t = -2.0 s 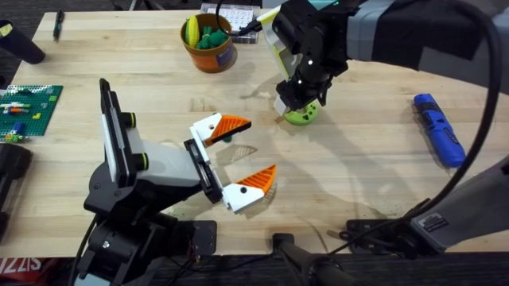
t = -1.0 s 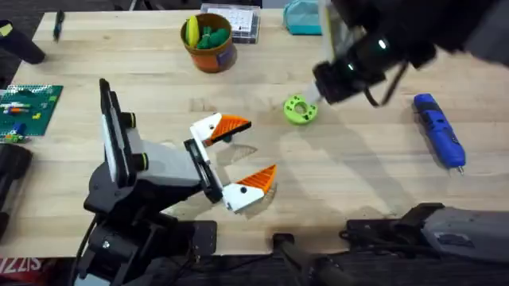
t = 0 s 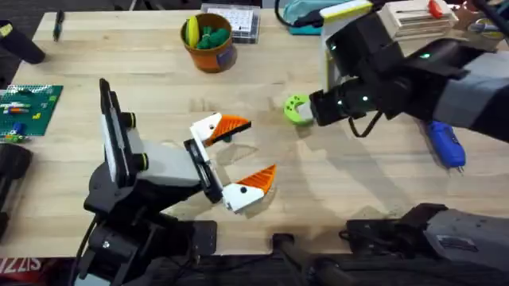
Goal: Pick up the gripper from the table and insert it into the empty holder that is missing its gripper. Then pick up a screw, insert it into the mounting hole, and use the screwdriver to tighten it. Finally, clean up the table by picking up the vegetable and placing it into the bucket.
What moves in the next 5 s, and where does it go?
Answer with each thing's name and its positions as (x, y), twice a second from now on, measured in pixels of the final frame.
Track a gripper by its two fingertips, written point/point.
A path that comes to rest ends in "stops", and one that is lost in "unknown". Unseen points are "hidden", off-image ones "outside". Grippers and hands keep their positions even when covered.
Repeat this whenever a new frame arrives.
right gripper: (302, 118)/(299, 107) (298, 128)/(295, 117) (302, 139)/(298, 128) (300, 130)/(297, 119) (296, 127)/(293, 116) (295, 129)/(292, 118) (296, 126)/(293, 116) (296, 126)/(293, 115) (296, 126)/(293, 115) (296, 126)/(293, 115) (300, 125)/(298, 115)

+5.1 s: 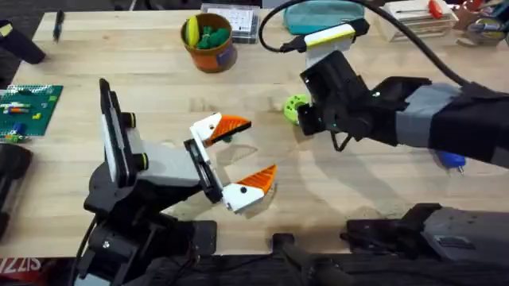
right gripper: (301, 125)/(299, 114) (302, 125)/(300, 114) (297, 125)/(296, 114) (290, 126)/(292, 113) (282, 127)/(287, 110) (275, 127)/(283, 108) (271, 120)/(280, 100) (270, 122)/(279, 104) (275, 123)/(282, 105) (280, 123)/(286, 107) (282, 123)/(287, 107)

